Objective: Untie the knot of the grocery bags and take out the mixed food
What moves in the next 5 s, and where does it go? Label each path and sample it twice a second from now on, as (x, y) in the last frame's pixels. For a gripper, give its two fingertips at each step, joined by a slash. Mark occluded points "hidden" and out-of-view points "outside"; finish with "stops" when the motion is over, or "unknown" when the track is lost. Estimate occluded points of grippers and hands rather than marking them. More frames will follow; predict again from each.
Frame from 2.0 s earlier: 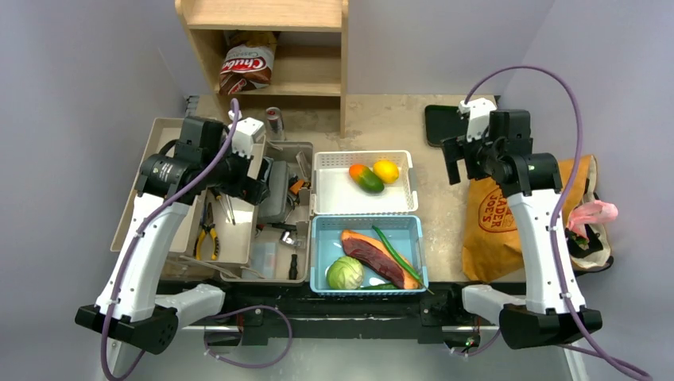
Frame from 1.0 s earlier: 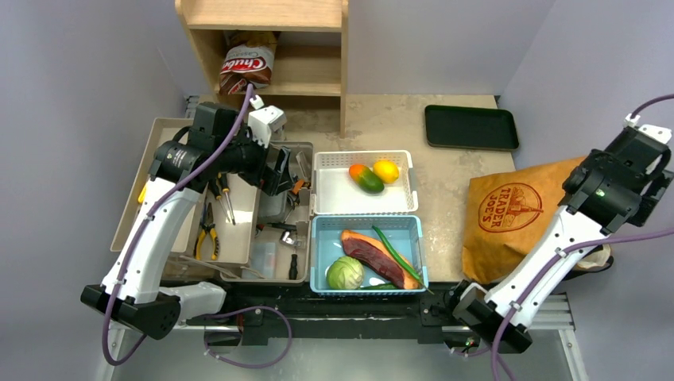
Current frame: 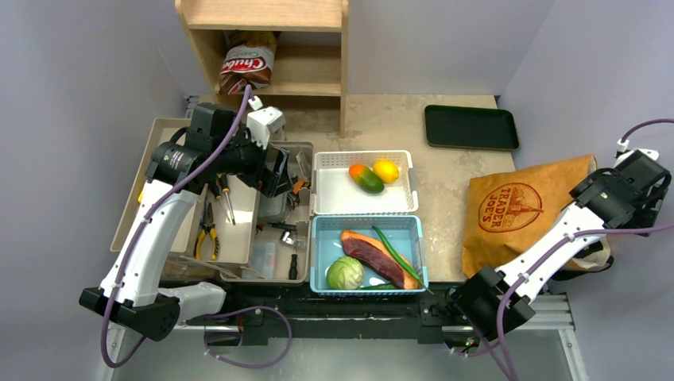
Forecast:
robot's left gripper: (269, 170)/(293, 187) (268, 169)/(293, 186) (269, 168)/(293, 185) (271, 165)/(295, 182) (272, 163)/(295, 181) (274, 162)/(297, 180) (277, 160)/(299, 178) (277, 159)/(299, 177) (278, 159)/(300, 177) stops
robot's right gripper: (609, 220)/(642, 229) (603, 226)/(639, 236) (599, 240)/(629, 249) (600, 232)/(632, 240) (593, 238)/(622, 244) (598, 229)/(617, 230) (644, 199)/(644, 199) (637, 179)/(637, 179) (672, 142)/(672, 142) (590, 196)/(621, 210) (603, 206)/(629, 226)

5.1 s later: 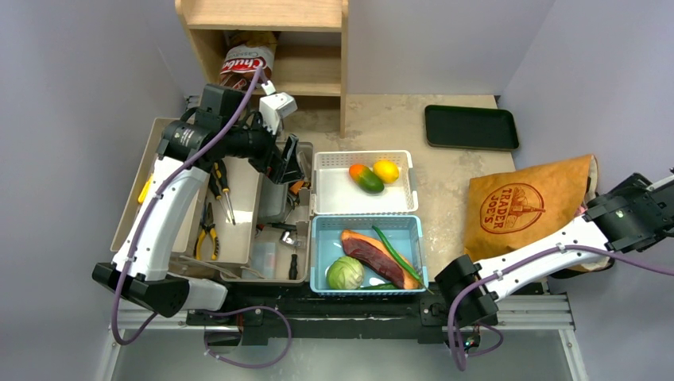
tan Trader Joe's tote bag: (533, 219) (533, 219) (533, 219) (533, 219) (533, 219) (533, 219) (533, 219) (533, 219) (533, 219) (525, 215) (507, 206)
knotted pink plastic bag: (577, 218) (577, 218) (577, 218) (577, 218) (577, 218) (577, 218) (577, 218) hidden hidden hidden (527, 212)
robot's left gripper: (283, 158)/(304, 176) (286, 158)/(306, 175) (287, 156)/(308, 172) (287, 156)/(308, 172) (288, 156)/(308, 172) (288, 156)/(308, 172) (288, 155)/(308, 172) (289, 155)/(308, 171) (300, 138)/(318, 156) (311, 143)/(328, 162) (314, 140)/(332, 157)
robot's right gripper: (613, 209)/(636, 229) (628, 215)/(648, 234) (615, 220)/(636, 244) (616, 218)/(628, 239) (602, 226)/(613, 252) (603, 222)/(611, 244) (596, 229)/(601, 243) (597, 220)/(597, 220) (591, 174)/(607, 187) (564, 206)/(578, 218) (512, 171)/(512, 171)

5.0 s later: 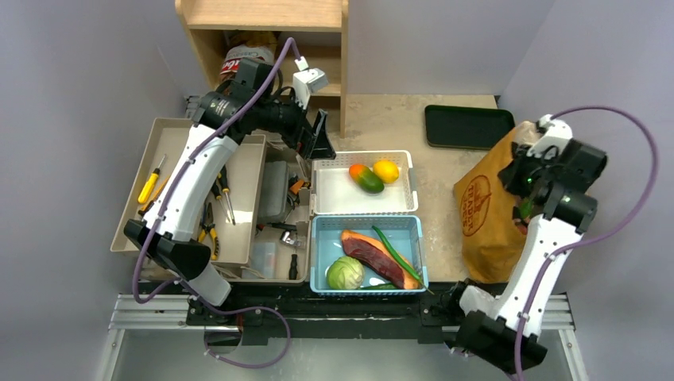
tan Trader Joe's tote bag: (505, 205) (490, 209) (481, 213) (474, 217) (472, 218) (471, 218) (472, 218) (472, 218) (473, 217) (477, 211) (483, 209)
knotted pink plastic bag: (527, 212) (493, 214) (480, 212) (470, 210) (468, 210) (466, 212) (467, 213) (468, 212) (471, 211) (477, 203) (481, 175)
robot's left gripper: (318, 139)/(335, 155) (377, 139)/(395, 150) (426, 151)/(447, 161) (430, 169)/(430, 169) (423, 171)/(423, 171) (403, 156)/(419, 177) (430, 203)/(438, 219) (429, 220)/(441, 225) (450, 223)/(453, 223) (479, 195)/(479, 195) (482, 151)/(482, 151)
robot's right gripper: (501, 174)/(501, 174) (450, 195)/(450, 195) (443, 200)/(443, 200) (467, 164)/(492, 153) (510, 182)/(543, 183) (514, 192)/(514, 192) (512, 192)/(512, 192) (513, 192)/(513, 192) (512, 194)/(512, 194) (526, 188)/(526, 188) (541, 184)/(541, 184)

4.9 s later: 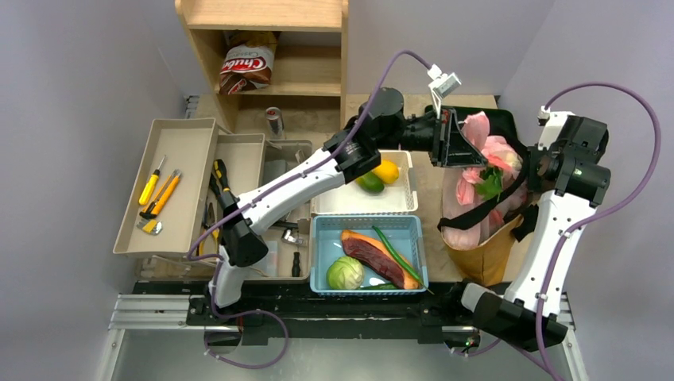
tan Trader Joe's tote bag: (483, 208) (476, 211) (461, 213) (456, 213) (458, 213) (459, 214) (460, 215) (463, 216) (461, 215) (458, 213) (454, 212)
knotted pink plastic bag: (483, 182) (462, 143) (445, 156) (443, 166) (445, 169) (448, 172) (451, 168) (455, 161) (461, 150) (463, 142) (458, 140)
robot's left gripper: (486, 157)/(486, 157) (439, 107)/(439, 107) (450, 120)/(450, 120) (476, 131)/(476, 131) (487, 143)/(487, 143) (493, 153)/(493, 153) (469, 131)/(470, 134) (437, 173)/(438, 192) (471, 210)/(472, 211) (452, 180)/(452, 180) (433, 171)/(433, 171)
robot's right gripper: (540, 184)/(540, 184) (546, 182)/(546, 182) (515, 171)/(539, 171) (495, 163)/(524, 155) (464, 178)/(488, 162) (473, 163)/(476, 162) (491, 157)/(491, 157) (492, 162)/(492, 162) (490, 168)/(490, 168) (490, 169)/(490, 169) (482, 174)/(482, 174)

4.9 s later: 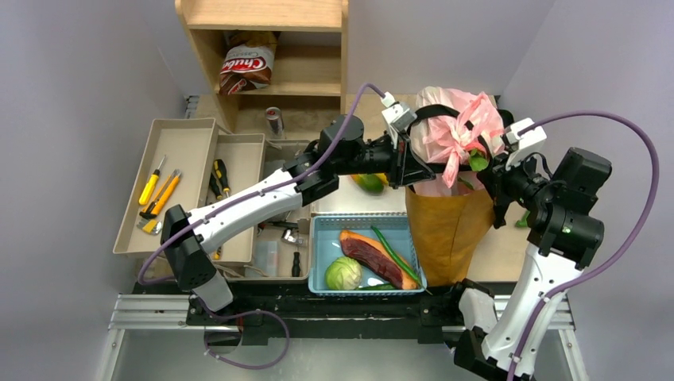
tan Trader Joe's tote bag: (454, 213) (458, 212) (459, 207) (451, 205) (442, 202) (440, 202) (447, 208) stops
knotted pink plastic bag: (457, 140) (467, 138) (472, 134) (469, 132) (466, 131) (467, 133) (468, 144) stops
robot's left gripper: (434, 172)/(434, 172) (456, 170)/(456, 170) (450, 158)/(450, 158) (403, 134)/(403, 134) (378, 119)/(378, 119) (372, 121)/(372, 121) (364, 105)/(380, 113) (437, 105)/(448, 131) (436, 132)/(441, 140) (389, 79)/(391, 80) (436, 109)/(442, 137)
robot's right gripper: (483, 173)/(483, 173) (484, 178)/(484, 178) (501, 178)/(501, 178) (509, 175)/(509, 175) (510, 171)/(510, 171) (509, 169)/(509, 169) (508, 167)/(508, 167) (504, 171)/(504, 171) stops

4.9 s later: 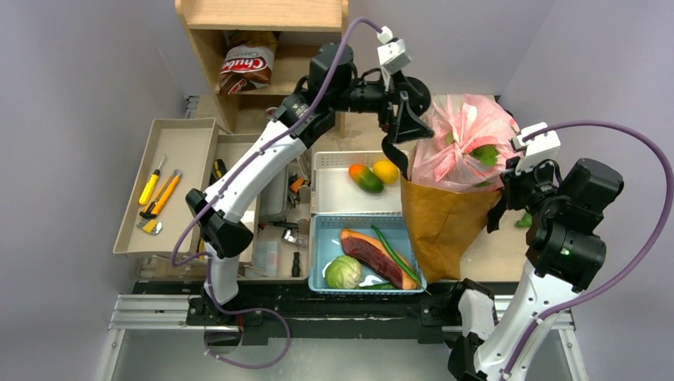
knotted pink plastic bag: (463, 145) (463, 145) (463, 146) (463, 146) (463, 146) (457, 142) (433, 127) (327, 86) (309, 136) (318, 115) (311, 155)
robot's left gripper: (426, 104)/(434, 132) (449, 150)/(461, 164) (442, 125)/(453, 142) (455, 147)/(468, 157) (480, 161)/(480, 162) (483, 120)/(483, 120) (476, 69)/(476, 69) outside (330, 57)/(330, 57) (334, 74)/(334, 74) (338, 87)/(338, 87)
robot's right gripper: (504, 173)/(504, 173) (502, 172)/(502, 172) (501, 172)/(501, 172) (501, 172)/(501, 172) (499, 172)/(499, 172) (483, 175)/(514, 169) (481, 161)/(515, 152) (460, 161)/(491, 154) (434, 157)/(463, 154) (411, 158)/(440, 161) (451, 154)/(451, 154)

